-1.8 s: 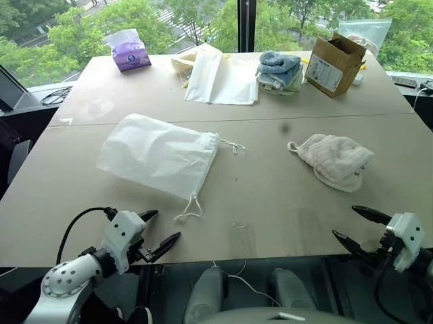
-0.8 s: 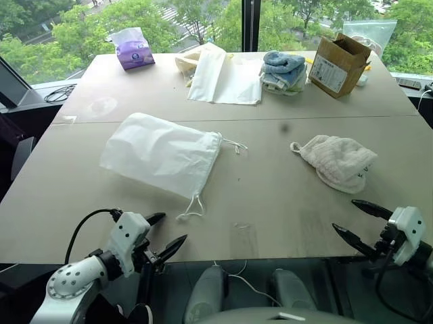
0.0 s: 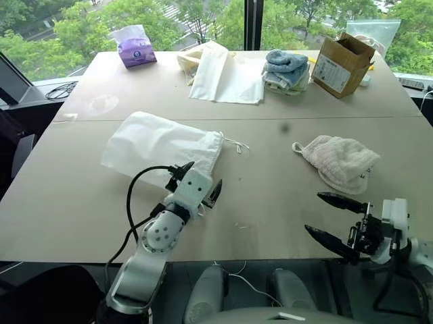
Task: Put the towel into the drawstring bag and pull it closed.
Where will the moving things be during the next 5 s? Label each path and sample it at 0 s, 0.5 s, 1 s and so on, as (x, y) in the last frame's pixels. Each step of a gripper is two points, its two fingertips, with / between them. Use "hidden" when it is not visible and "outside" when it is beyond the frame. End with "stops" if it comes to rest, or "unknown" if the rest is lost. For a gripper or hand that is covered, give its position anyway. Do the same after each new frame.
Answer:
white drawstring bag: (163, 153) (155, 142) (154, 129) (182, 121) (202, 118) (206, 116) (205, 117) (202, 117) (204, 115) (212, 115) (222, 117)
pale pink hand towel: (338, 161) (338, 161) (338, 161) (338, 161) (338, 161) (338, 161) (331, 161) (318, 161) (299, 154) (274, 147) (262, 157)
left gripper: (194, 161)/(222, 179) (181, 163)/(193, 172) (175, 155)/(180, 157) (181, 128)/(185, 129) (186, 111)/(189, 113) (188, 108)/(191, 109) (189, 110)/(191, 111) (189, 115)/(191, 116) (194, 113)/(197, 114) (207, 113)/(211, 114) (224, 120)/(228, 122)
right gripper: (317, 194)/(304, 225) (326, 185)/(310, 214) (334, 174)/(314, 200) (372, 142)/(346, 155) (388, 126)/(367, 130) (376, 131)/(367, 131) (352, 141)/(349, 143) (319, 157)/(320, 163) (301, 150)/(303, 155) (279, 144)/(281, 148) (266, 154)/(268, 157)

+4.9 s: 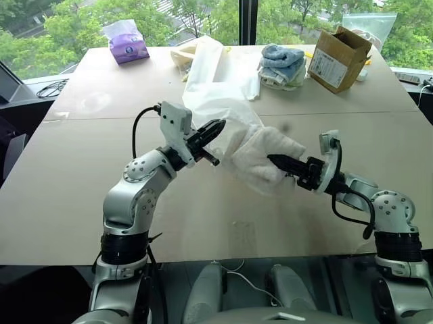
white drawstring bag: (222, 117) (221, 116) (219, 116) (214, 104) (215, 92) (218, 114) (212, 116) (217, 115) (220, 119) (219, 116) (220, 116)
pale pink hand towel: (263, 158) (259, 152) (252, 154) (246, 143) (244, 115) (237, 114) (234, 118) (236, 119) (234, 123) stops
left gripper: (223, 119)/(226, 121) (230, 124)/(234, 126) (237, 127)/(240, 129) (241, 128)/(245, 130) (246, 129)/(249, 131) (250, 129)/(253, 131) (250, 125)/(253, 128) (246, 125)/(249, 127) (233, 115)/(236, 117) (223, 105)/(227, 107) (220, 105)/(225, 108)
right gripper: (267, 156)/(269, 159) (265, 148)/(267, 151) (255, 148)/(257, 152) (246, 135)/(246, 139) (245, 107)/(243, 111) (236, 120)/(234, 124) (228, 125)/(227, 128) (237, 109)/(234, 113) (263, 121)/(251, 128) (281, 131)/(266, 139) (282, 110)/(277, 113)

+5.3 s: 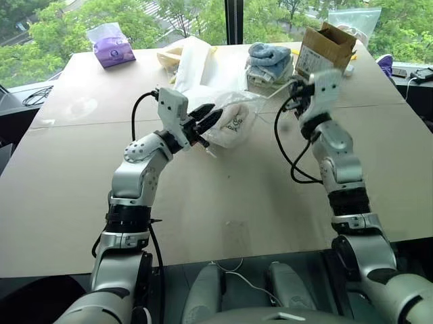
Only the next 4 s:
white drawstring bag: (221, 115) (214, 111) (209, 109) (206, 108) (207, 107) (212, 98) (212, 86) (214, 97) (227, 109)
pale pink hand towel: (230, 121) hidden hidden hidden hidden hidden (215, 85) hidden hidden
left gripper: (214, 104)/(223, 109) (214, 123)/(228, 132) (222, 146)/(234, 154) (229, 162)/(235, 165) (216, 154)/(220, 156) (151, 116)/(155, 117) (82, 79)/(86, 80) (57, 90)/(61, 91) (39, 38)/(44, 38)
right gripper: (294, 80)/(290, 83) (271, 61)/(267, 63) (254, 58)/(250, 60) (244, 54)/(240, 56) (254, 51)/(250, 52) (295, 57)/(291, 59) (329, 65)/(325, 67) (373, 79)/(369, 81) (425, 11)/(421, 14)

